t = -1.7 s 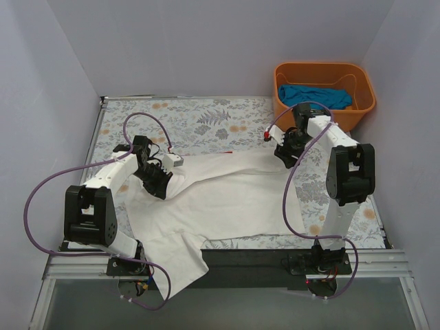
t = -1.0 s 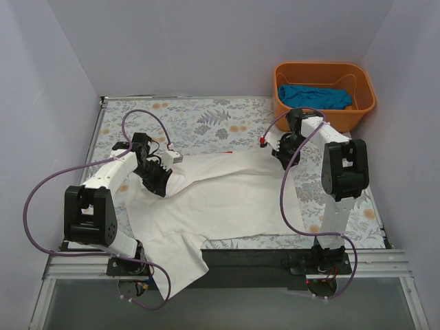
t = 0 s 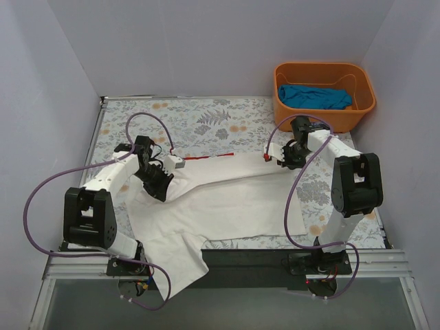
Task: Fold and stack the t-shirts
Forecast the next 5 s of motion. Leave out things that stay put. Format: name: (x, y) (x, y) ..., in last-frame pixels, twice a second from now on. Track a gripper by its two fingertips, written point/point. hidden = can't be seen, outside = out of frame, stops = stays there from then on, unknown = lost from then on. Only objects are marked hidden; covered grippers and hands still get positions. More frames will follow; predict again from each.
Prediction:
white t-shirt with red print: (207, 209) (207, 209) (207, 209) (207, 209) (207, 209) (200, 193) (197, 187) stops
robot's left gripper: (165, 200)/(166, 201) (146, 164)/(152, 166) (135, 159)/(142, 158) (141, 156)/(144, 155) (135, 169)/(136, 169) (133, 152)/(135, 152) (127, 143)/(135, 143) (163, 175)/(169, 180) (162, 182)/(167, 187) (164, 182)/(165, 183) (179, 184)/(180, 185)
robot's right gripper: (291, 169)/(291, 169) (289, 154)/(289, 144) (278, 158)/(280, 151) (277, 159)/(278, 152) (279, 160)/(281, 153) (277, 151)/(279, 142) (270, 151)/(275, 139) (273, 160)/(278, 148) (278, 159)/(283, 148) stops

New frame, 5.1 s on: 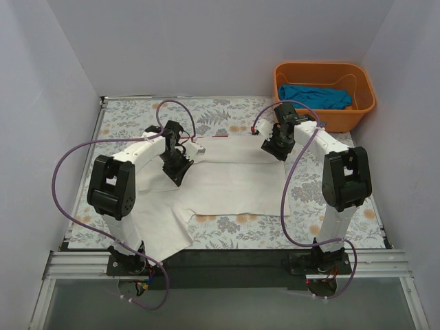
white t-shirt with red print: (197, 187) (197, 187) (197, 187) (197, 176) (197, 174) stops
robot's left gripper: (179, 185)/(180, 186) (172, 163)/(175, 164) (151, 176)/(154, 176) (151, 164)/(156, 163) (141, 183)/(149, 188) (138, 203)/(146, 210) (136, 206)/(143, 214) (139, 214)/(145, 225) (140, 212)/(146, 222) (141, 217)/(146, 227) (141, 218)/(141, 219)
robot's right gripper: (279, 159)/(284, 148) (276, 160)/(281, 149) (269, 170)/(273, 161) (266, 157)/(271, 146) (273, 185)/(277, 169) (283, 202)/(285, 192) (283, 200)/(285, 193) (283, 204)/(285, 192) (281, 202)/(283, 194) (282, 197)/(282, 197) (282, 196)/(282, 196)

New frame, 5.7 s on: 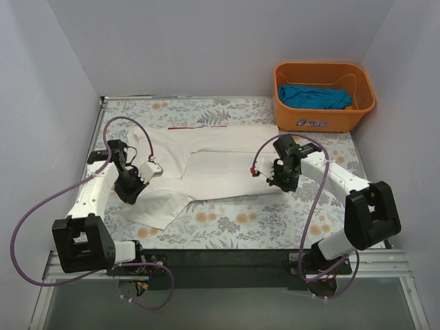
white t-shirt with red print: (199, 169) (203, 171) (205, 161) (206, 158) (206, 155) (206, 156) (206, 156) (206, 156) (206, 156) (210, 159) (215, 164)
robot's left gripper: (133, 203)/(134, 204) (131, 182)/(132, 183) (133, 158)/(134, 159) (135, 149)/(136, 150) (136, 139)/(137, 139) (139, 139)/(140, 140) (129, 142)/(135, 146) (128, 172)/(136, 172) (130, 173)/(138, 172) (135, 186)/(136, 185) (131, 175)/(136, 175)
robot's right gripper: (285, 190)/(285, 190) (291, 191)/(291, 191) (287, 164)/(287, 164) (284, 154)/(284, 154) (283, 152)/(283, 152) (282, 151)/(282, 151) (285, 153)/(287, 143) (281, 169)/(285, 161) (282, 176)/(285, 169) (289, 174)/(289, 174) (278, 163)/(280, 157)

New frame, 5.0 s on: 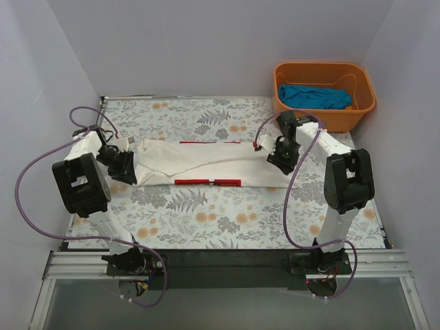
robot's left gripper: (132, 183)/(137, 183) (132, 157)/(139, 154) (137, 166)/(143, 161) (137, 165)/(143, 160) (137, 164)/(143, 160) (136, 162)/(142, 157) (136, 161)/(142, 157) (139, 159)/(143, 156) (139, 158)/(144, 155) (139, 154)/(144, 151) (138, 151)/(143, 148)
robot's right gripper: (285, 174)/(286, 169) (210, 152)/(210, 147) (169, 176)/(168, 167) (171, 178)/(171, 169) (169, 175)/(169, 171) (169, 172)/(169, 172) stops

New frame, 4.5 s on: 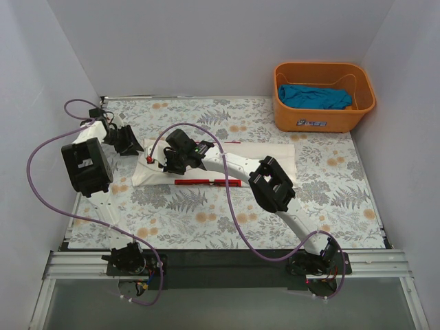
robot's left gripper: (139, 153)/(144, 150) (138, 151)/(143, 148) (141, 156)/(145, 153) (143, 159)/(145, 158) (142, 151)/(142, 151) (143, 152)/(144, 152) (147, 165)/(148, 164) (148, 170)/(149, 169) (145, 157)/(148, 154) (177, 155)/(180, 154) (170, 168)/(173, 168)
robot's right gripper: (169, 171)/(169, 171) (170, 172)/(170, 172) (170, 171)/(170, 171) (172, 172)/(172, 172) (175, 162)/(175, 162) (178, 149)/(178, 149) (183, 155)/(183, 155) (187, 161)/(187, 161) (197, 166)/(196, 159) (237, 146)/(237, 144) (259, 163)/(260, 161)

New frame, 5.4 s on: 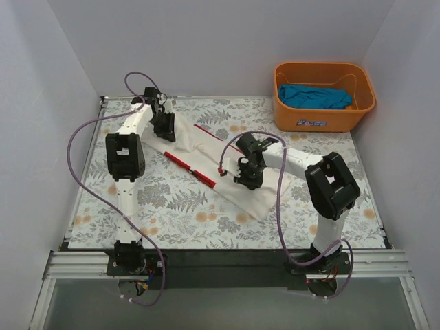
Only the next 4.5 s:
white t-shirt with red print: (215, 161) (204, 164) (206, 174) (209, 182) (210, 171) (210, 168) (210, 167) (210, 159) stops
robot's left gripper: (171, 141)/(174, 141) (164, 116)/(171, 116) (165, 129)/(171, 129) (182, 141)/(186, 141) (196, 123)/(203, 124) (194, 126)/(198, 126) (193, 145)/(196, 145) (195, 135)/(197, 135) (195, 133)/(200, 133) (172, 104)/(186, 115)
robot's right gripper: (251, 189)/(251, 187) (251, 190)/(251, 189) (246, 213)/(246, 213) (237, 192)/(237, 191) (240, 145)/(240, 145) (226, 145)/(226, 145) (228, 148)/(228, 148) (231, 138)/(231, 138) (234, 133)/(235, 131) (218, 127)/(222, 113)

